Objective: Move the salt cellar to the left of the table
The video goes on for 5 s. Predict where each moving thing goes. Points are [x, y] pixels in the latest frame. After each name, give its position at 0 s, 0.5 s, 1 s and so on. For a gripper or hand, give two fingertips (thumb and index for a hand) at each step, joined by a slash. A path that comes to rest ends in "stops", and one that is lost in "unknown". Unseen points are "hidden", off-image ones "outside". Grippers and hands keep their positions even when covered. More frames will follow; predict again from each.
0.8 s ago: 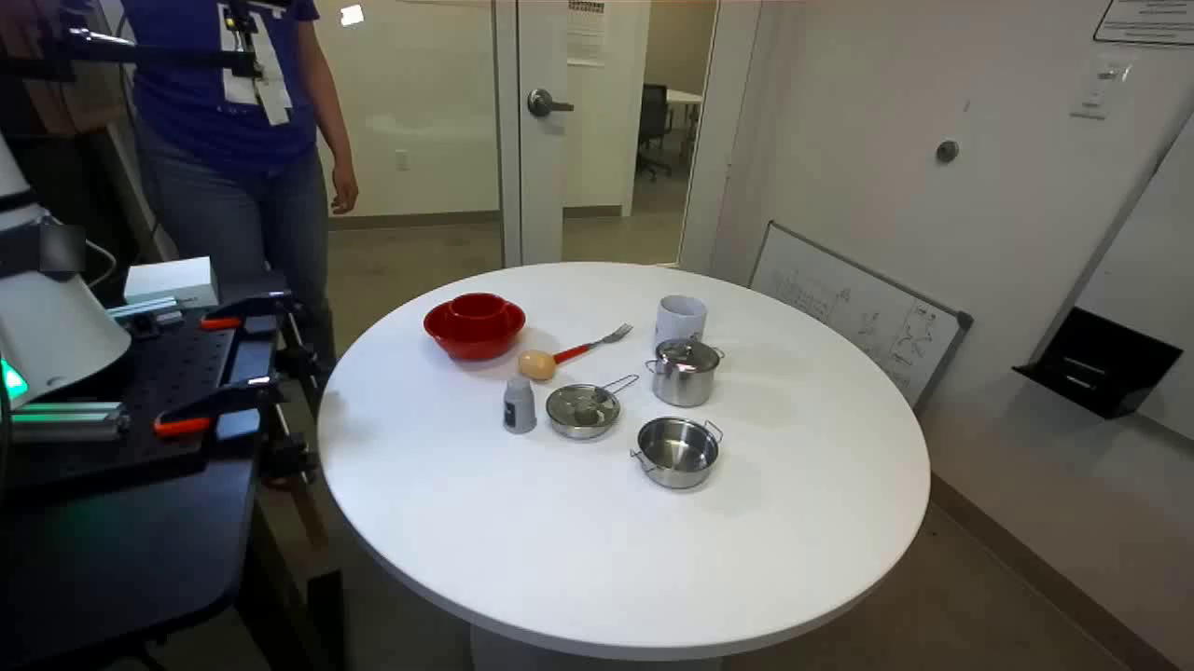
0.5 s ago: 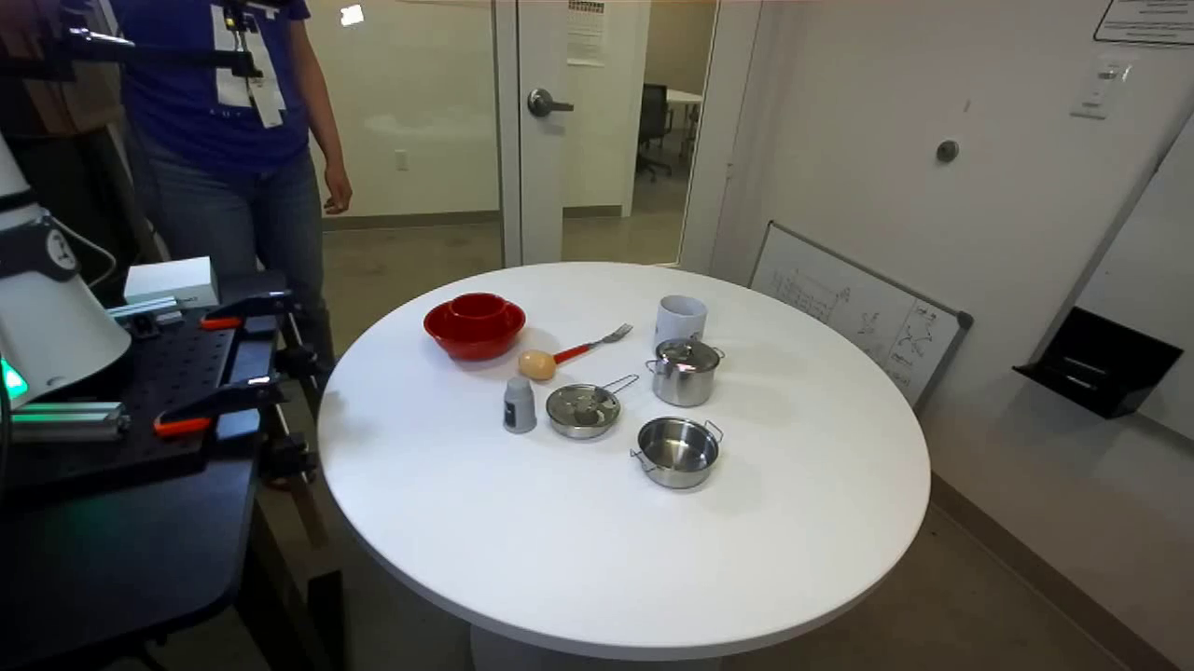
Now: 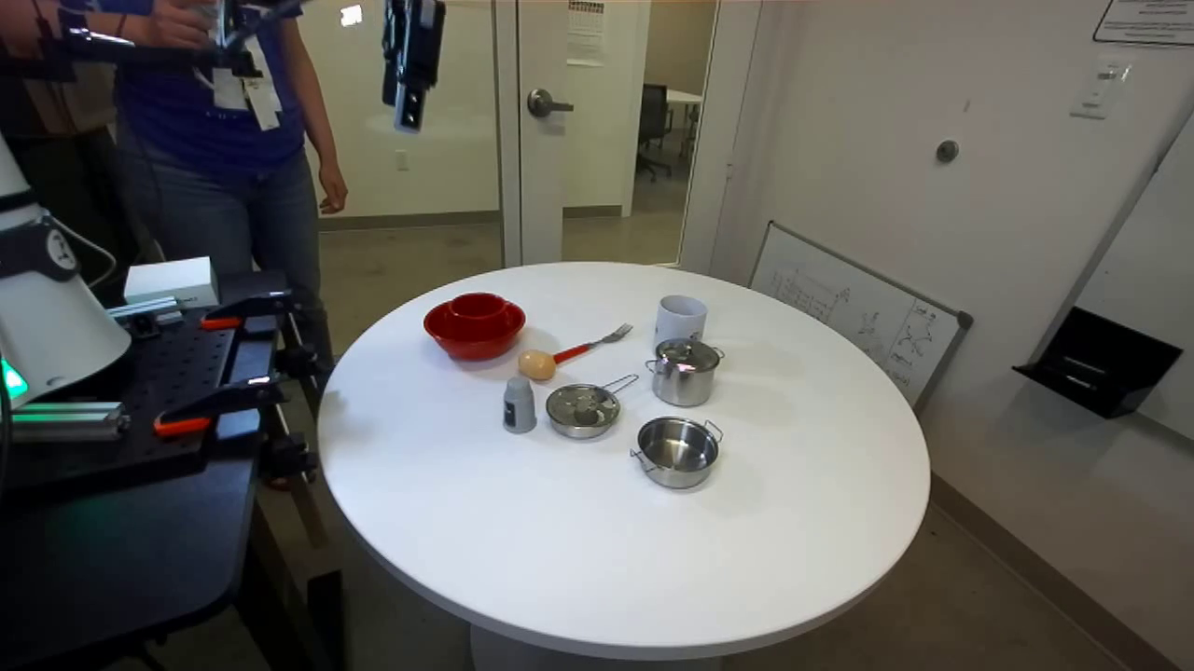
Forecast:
human hand on the left: [209, 2]/[213, 22] [226, 63]/[232, 77] [265, 84]/[271, 103] [285, 109]/[286, 128] [293, 127]/[290, 145] [291, 130]/[287, 149] outside outside outside outside outside
gripper: [407, 130]/[395, 108] [442, 268]/[438, 231] [475, 327]/[466, 290] [507, 364]/[493, 330] [516, 386]/[501, 352] [519, 385]/[504, 351] [522, 380]/[508, 344] [531, 386]/[518, 351] [520, 385]/[511, 353] [512, 403]/[506, 371] [512, 421]/[509, 398]

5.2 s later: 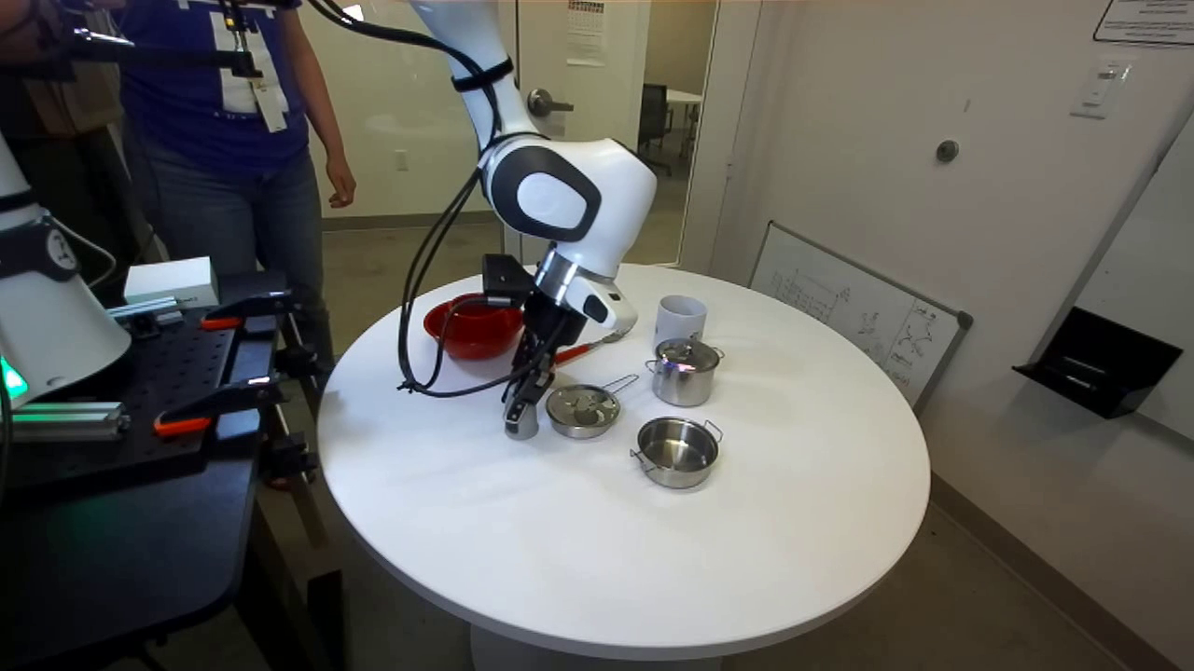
grey salt cellar: [520, 410] [529, 395] [545, 352] [559, 311] [574, 305] [575, 305] [575, 310] [579, 311] [580, 311] [591, 313] [591, 313]
gripper: [511, 422]/[509, 406] [513, 417]/[511, 402] [543, 359]/[535, 347] [557, 320]/[543, 311] [583, 312]/[563, 304] [585, 316]/[564, 308] [583, 323]/[564, 315] [592, 324]/[569, 314] [609, 330]/[567, 313] [628, 319]/[585, 302] [643, 303]/[598, 284]

